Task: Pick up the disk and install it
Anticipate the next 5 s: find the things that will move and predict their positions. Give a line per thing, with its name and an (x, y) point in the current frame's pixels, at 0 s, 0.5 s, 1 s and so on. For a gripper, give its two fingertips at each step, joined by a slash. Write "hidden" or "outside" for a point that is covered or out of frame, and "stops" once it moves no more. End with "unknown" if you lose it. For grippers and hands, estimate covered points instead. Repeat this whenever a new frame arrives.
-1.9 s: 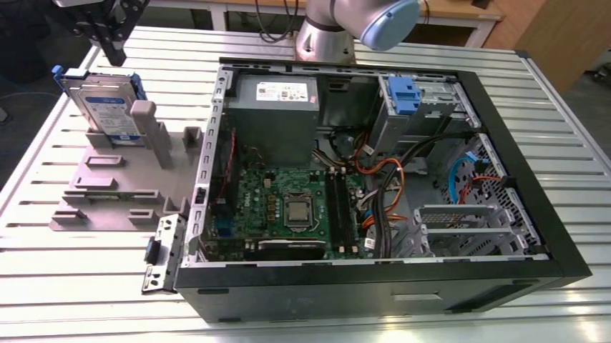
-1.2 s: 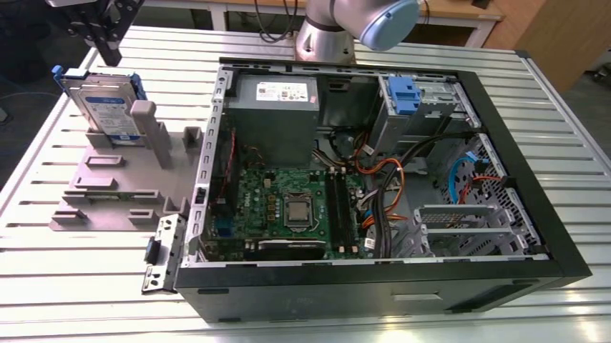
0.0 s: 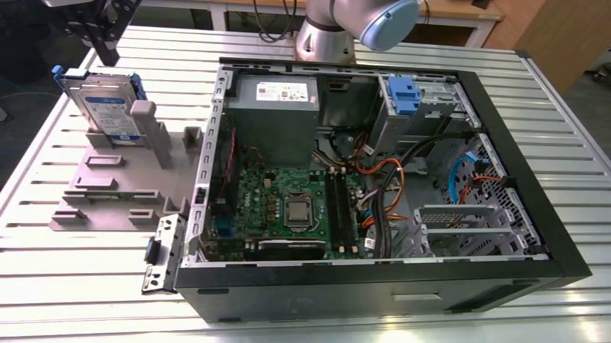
gripper: (115, 63)/(114, 63) (113, 63)/(112, 63) (111, 63)/(111, 63) (109, 63)/(109, 63) (106, 60)/(105, 60) (97, 58)/(97, 58) (90, 57)/(89, 57) (86, 57)/(85, 57) (82, 57)/(81, 57) (78, 55)/(78, 55) (74, 53)/(73, 53)

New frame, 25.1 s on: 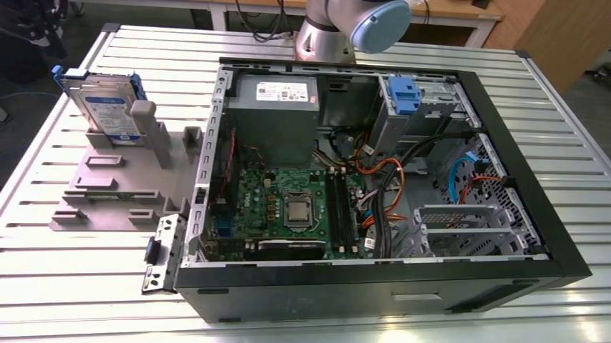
gripper: (61, 57)/(61, 58) (63, 59)/(62, 59) (64, 61)/(63, 61) (65, 62)/(65, 62) (69, 60)/(62, 66) (75, 58)/(60, 71) (79, 56)/(58, 76) (83, 59)/(59, 81) (83, 62)/(62, 85) stops

